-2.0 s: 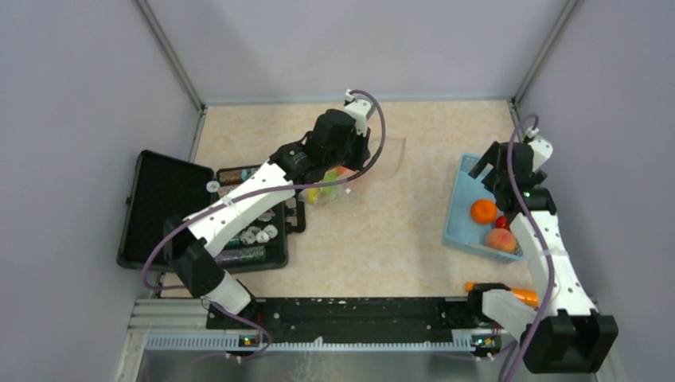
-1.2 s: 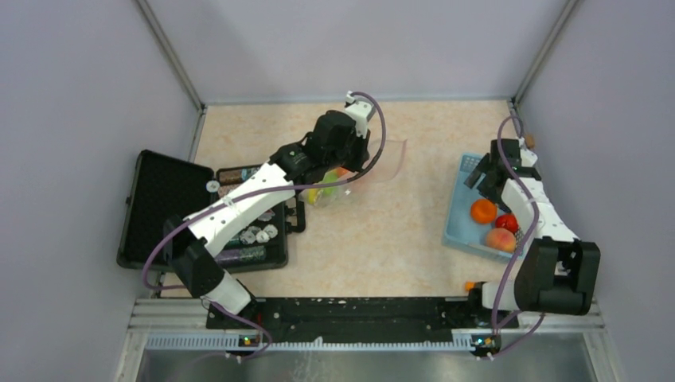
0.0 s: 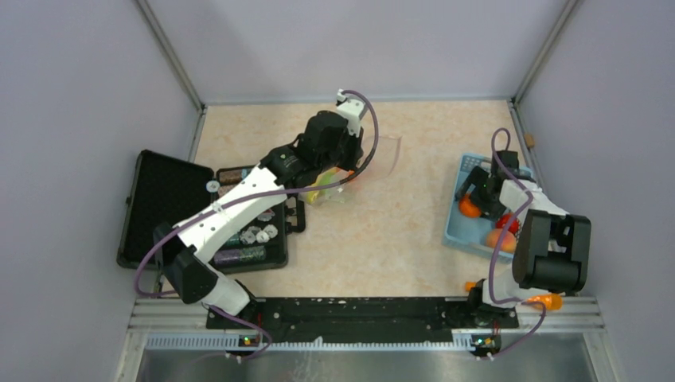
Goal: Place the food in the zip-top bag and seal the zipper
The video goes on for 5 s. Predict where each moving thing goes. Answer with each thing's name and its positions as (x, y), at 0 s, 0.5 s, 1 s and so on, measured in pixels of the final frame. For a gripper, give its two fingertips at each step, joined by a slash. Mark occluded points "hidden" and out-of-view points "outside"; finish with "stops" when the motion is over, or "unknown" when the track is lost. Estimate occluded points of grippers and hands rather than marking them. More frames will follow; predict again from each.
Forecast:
orange: (471, 206) (471, 206) (471, 200) (461, 190) (441, 176) (421, 162) (392, 160) (386, 159) (378, 167) (345, 184) (327, 193)
robot's right gripper: (458, 200)/(481, 215) (459, 198)/(481, 213) (463, 197)/(481, 210) (460, 178)/(476, 192) (448, 168)/(462, 180) (413, 159)/(425, 158) (381, 163)/(395, 155) (374, 159)/(393, 154) (372, 164)/(394, 158) (380, 158)/(404, 151) (433, 145)/(463, 156)

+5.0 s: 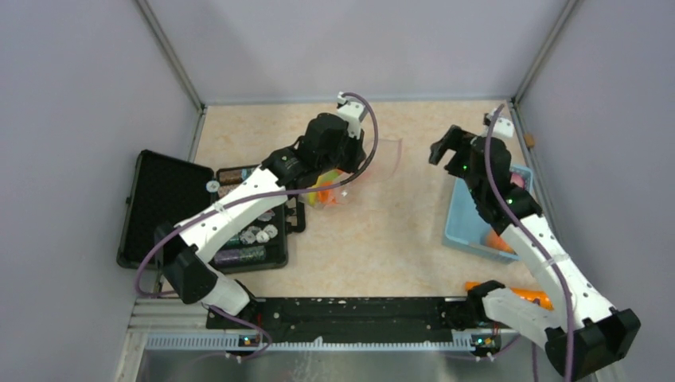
peach: (501, 241) (501, 241) (501, 241) (499, 240) (496, 240) (485, 224) (472, 205) (468, 199) stops
red-orange pear: hidden hidden (507, 224) hidden hidden hidden (497, 210) (497, 210) (496, 209) (496, 209) hidden
blue plastic basket: (487, 207) (487, 207) (487, 207) (487, 207) (487, 208) (485, 203) (481, 196) stops
robot's right gripper: (434, 145)/(464, 156) (473, 183)/(500, 203) (491, 207)/(515, 232) (500, 228)/(519, 254) (491, 227)/(512, 249) (468, 198)/(487, 213) (461, 191)/(481, 205) (460, 189)/(483, 205) (456, 191)/(478, 207) stops

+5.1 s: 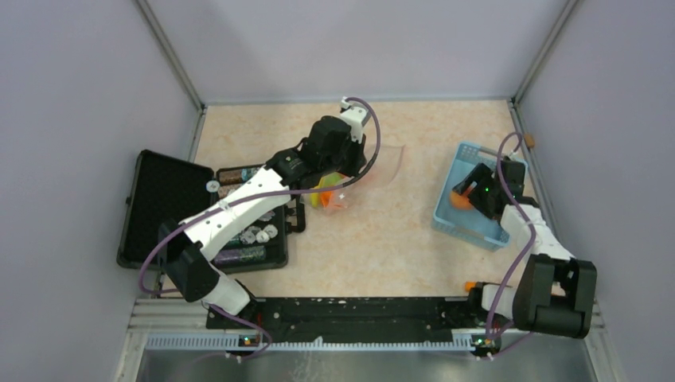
peach: (464, 196) (462, 184) (436, 164) (398, 163) (391, 165) (391, 164) (390, 164) (362, 177) (352, 186) stops
robot's right gripper: (456, 189)/(475, 205) (456, 176)/(474, 190) (432, 157)/(447, 161) (391, 164)/(407, 158) (380, 171)/(400, 164) (378, 168)/(401, 161) (374, 169)/(398, 162) (374, 167)/(399, 160) (393, 151)/(422, 146) (471, 140)/(503, 155) (480, 188)/(505, 204)

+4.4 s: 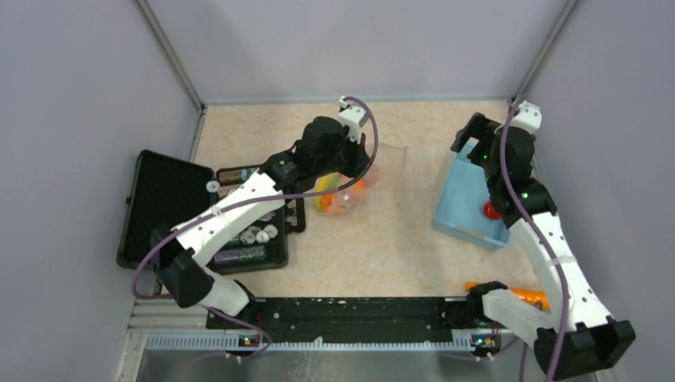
red-orange pear: (495, 209) (495, 209) (495, 209) (489, 205) (479, 198) (465, 194) (464, 194) (465, 194) (464, 193) (463, 195) (463, 187)
robot's right gripper: (460, 132)/(493, 145) (479, 185)/(505, 202) (487, 185)/(511, 202) (485, 197)/(504, 212) (472, 192)/(488, 203) (452, 190)/(471, 199) (451, 189)/(474, 201) (455, 190)/(473, 202) (457, 189)/(472, 199) (455, 191)/(469, 201) (456, 183)/(470, 193)

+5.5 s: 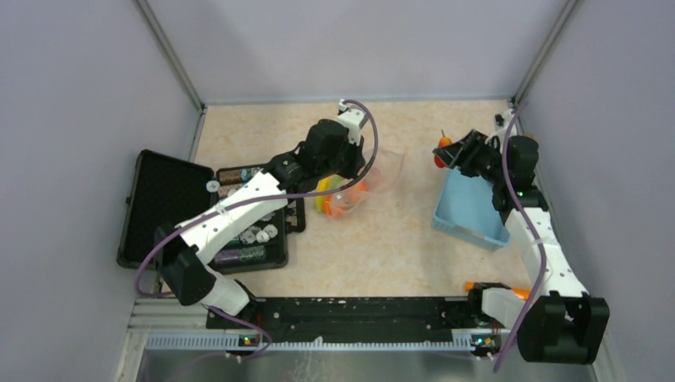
red-orange pear: (443, 154) (409, 159) (388, 158) (385, 157) (386, 162) (386, 163) (386, 160) (380, 163) (363, 166) stops
robot's right gripper: (435, 151)/(447, 155) (396, 164)/(406, 158) (384, 157)/(398, 153) (376, 163)/(391, 159) (381, 162)/(396, 155) (374, 165)/(389, 158) (374, 165)/(389, 160) (375, 164)/(396, 157) (384, 162)/(406, 156) (451, 139)/(478, 147) (479, 164)/(504, 179)

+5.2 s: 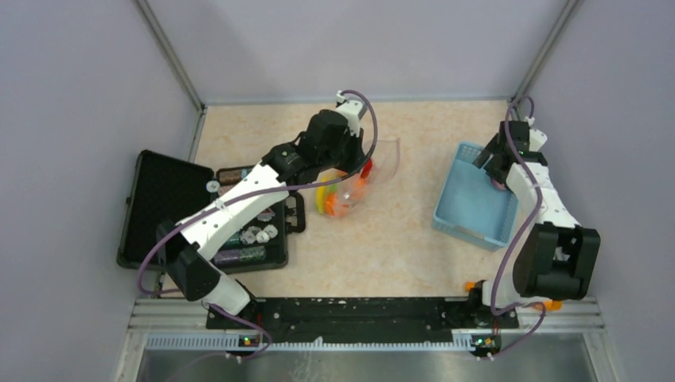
purple onion: (503, 178) (503, 178) (503, 178) (495, 180) (479, 181) (461, 182) (459, 183) (461, 176) (463, 168) (443, 160) (424, 152)
robot's right gripper: (482, 168)/(507, 185) (491, 164)/(515, 179) (489, 163)/(514, 172) (485, 177)/(503, 186) (463, 177)/(481, 186) (446, 182)/(464, 189) (445, 182)/(464, 189) (447, 181)/(466, 188) (452, 162)/(470, 171) (433, 150)/(448, 153) (409, 160)/(418, 151)

